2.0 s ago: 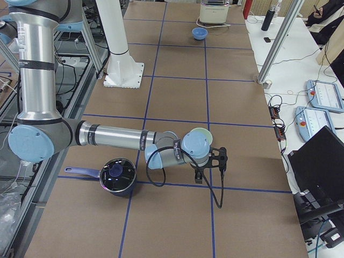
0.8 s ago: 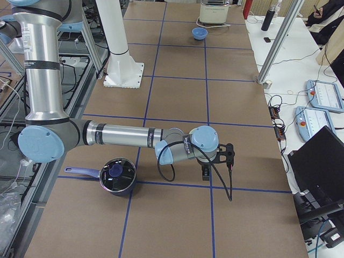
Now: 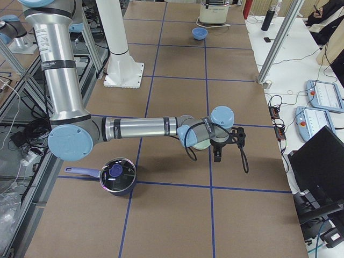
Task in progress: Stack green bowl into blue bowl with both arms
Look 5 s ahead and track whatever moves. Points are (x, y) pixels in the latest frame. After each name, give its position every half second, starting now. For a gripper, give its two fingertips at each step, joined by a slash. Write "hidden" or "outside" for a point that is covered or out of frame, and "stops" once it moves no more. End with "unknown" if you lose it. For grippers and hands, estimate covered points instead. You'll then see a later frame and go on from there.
blue bowl: (199, 33) (199, 33) (199, 33) (199, 33) (200, 34) (201, 34) (201, 34) (201, 37) (200, 41) (200, 45) (198, 49)
right gripper: (217, 162)/(217, 156) (214, 159)/(214, 153) (210, 155)/(211, 150) (207, 152)/(208, 147) (204, 152)/(205, 147) (201, 153)/(203, 147) (200, 155)/(201, 149) (200, 156)/(201, 150) stops
left gripper: outside outside outside (203, 31)/(204, 28) (203, 31)/(204, 29) (203, 31)/(203, 29) (203, 32)/(203, 30) (202, 34)/(203, 32) (201, 38)/(201, 36) (199, 42)/(200, 40) (197, 45)/(198, 43)

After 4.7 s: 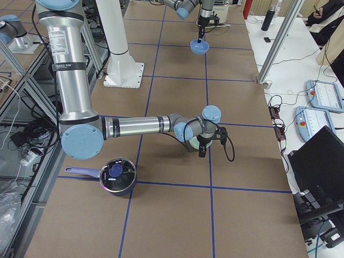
green bowl: (200, 139) (201, 139) (202, 139) (203, 139) (207, 124) (211, 108) (213, 95) (211, 88) (206, 80) (202, 73) (198, 73)
blue bowl: (199, 47) (197, 50) (194, 53) (192, 56) (191, 61) (191, 67) (190, 71) hidden hidden (189, 76) (189, 76)
right gripper: (202, 157)/(203, 151) (202, 155)/(204, 150) (203, 153)/(204, 149) (204, 151)/(205, 148) (207, 135)/(208, 132) (210, 117)/(211, 115) (212, 104)/(213, 101) (208, 96)/(209, 94) (202, 87)/(203, 85) (196, 80)/(198, 78) (192, 79)/(194, 77)
left gripper: (199, 43)/(199, 41) (196, 46)/(197, 44) (194, 49)/(195, 47) (192, 52)/(192, 50) (191, 58)/(192, 55) (191, 64)/(191, 62) (190, 68)/(191, 66) (193, 62)/(193, 59) (199, 47)/(199, 44) (203, 35)/(204, 32) outside

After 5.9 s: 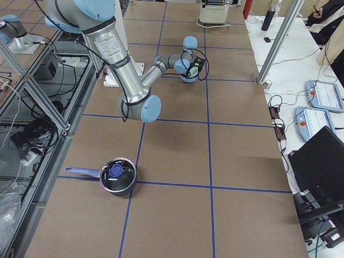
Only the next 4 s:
right gripper: (184, 77)/(186, 75) (184, 78)/(187, 76) (184, 79)/(187, 76) (193, 83)/(196, 80) (202, 88)/(204, 84) (211, 95)/(212, 92) (217, 117)/(218, 113) (223, 139)/(223, 134) (227, 153)/(227, 148)

